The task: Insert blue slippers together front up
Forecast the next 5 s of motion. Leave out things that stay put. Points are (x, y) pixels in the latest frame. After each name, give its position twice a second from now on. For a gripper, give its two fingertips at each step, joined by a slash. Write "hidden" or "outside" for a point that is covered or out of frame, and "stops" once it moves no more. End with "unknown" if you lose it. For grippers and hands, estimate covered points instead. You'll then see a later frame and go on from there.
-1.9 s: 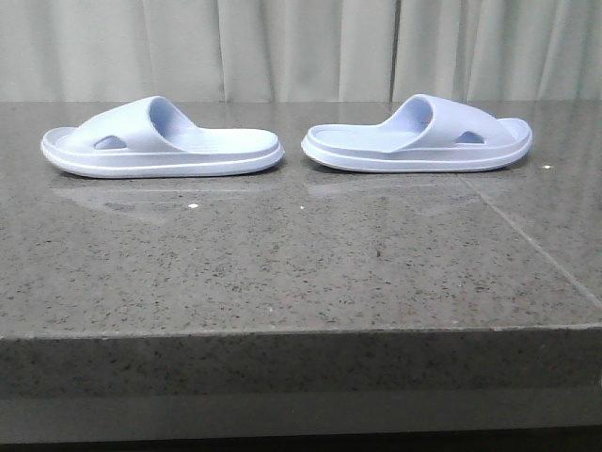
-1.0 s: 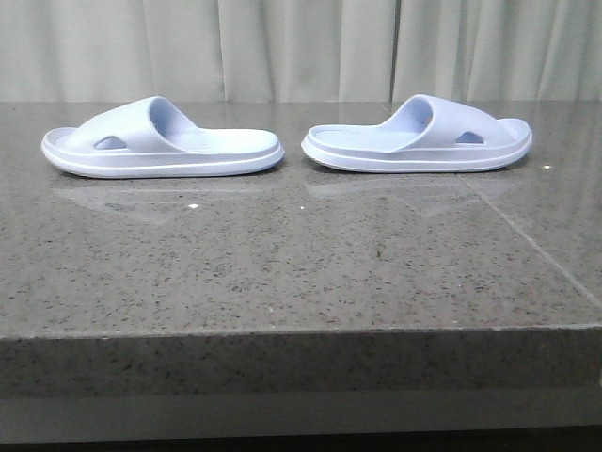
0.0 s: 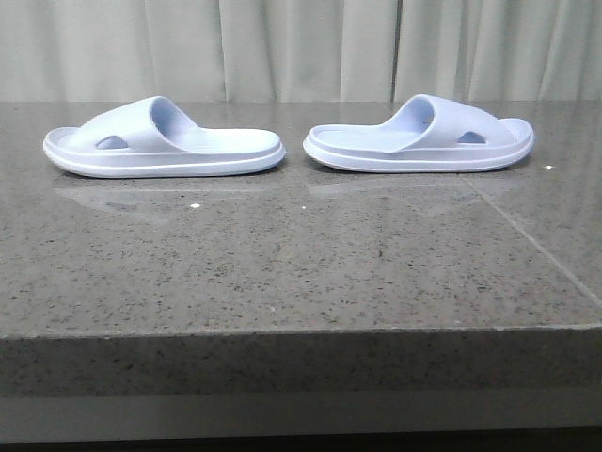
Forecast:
light blue slipper: (160, 144) (160, 144) (160, 144) (160, 144) (160, 144) (160, 144) (160, 144) (163, 143) (173, 144) (169, 128) (162, 110)
left gripper: outside outside outside outside outside (24, 84)/(19, 99) (65, 120)/(41, 144) (85, 123)/(54, 148) (91, 133)/(72, 149) (84, 114)/(68, 128) (75, 89)/(60, 103)

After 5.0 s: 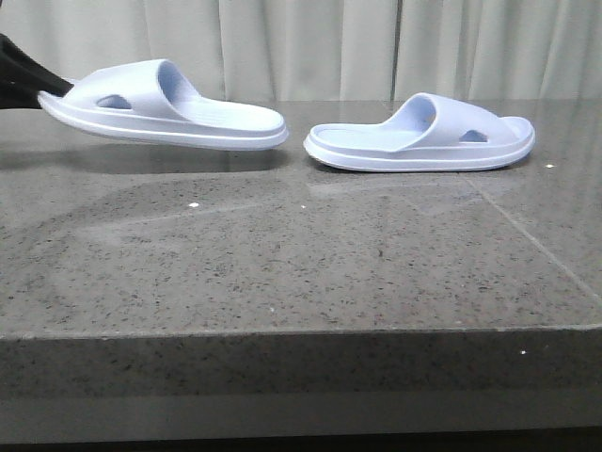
light blue slipper: (162, 110) (162, 108) (163, 105) (163, 105) (163, 105) (163, 105) (163, 105) (163, 105) (162, 106) (162, 106) (180, 101)
light blue slipper: (420, 139) (420, 139) (420, 139) (420, 139) (420, 139) (420, 139) (412, 139) (412, 120) (420, 88) (428, 57) (396, 57)
left gripper: (75, 89)/(60, 103) (76, 87)/(61, 101) (76, 85)/(61, 98) (76, 85)/(61, 98) (76, 85)/(61, 98) (76, 85)/(61, 98) (76, 85)/(61, 98) (76, 85)/(61, 98) (76, 85)/(61, 98) (76, 85)/(61, 98) (94, 78)/(80, 91)
right gripper: outside outside (581, 47)/(592, 55) (542, 81)/(599, 93) (505, 111)/(574, 130) (498, 121)/(554, 144) (488, 122)/(528, 150) (492, 106)/(520, 133) (508, 77)/(529, 101) (524, 49)/(537, 69) (493, 53)/(502, 72)

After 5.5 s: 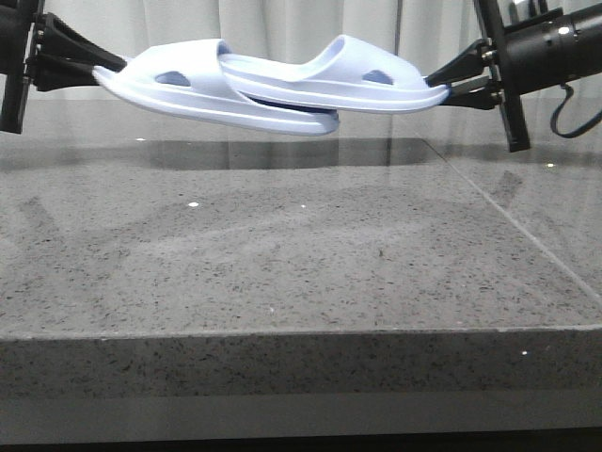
light blue slipper: (213, 92) (236, 104) (242, 106) (252, 115) (260, 129) (257, 139) (256, 145) stops
light blue slipper: (333, 80) (311, 85) (298, 89) (312, 93) (326, 103) (320, 111) stops
left gripper: (127, 65)/(115, 78) (158, 62)/(147, 75) (168, 55)/(157, 67) (178, 68)/(164, 81) (188, 85)/(167, 109) (146, 75)/(115, 135) (96, 96)/(81, 120) (58, 81)/(48, 92) outside outside outside
right gripper: (425, 82)/(434, 101) (401, 82)/(411, 99) (384, 86)/(395, 101) (386, 80)/(396, 106) (392, 75)/(402, 114) (423, 76)/(439, 125) (470, 92)/(483, 115) (530, 72)/(541, 85) (545, 8)/(557, 20) outside outside

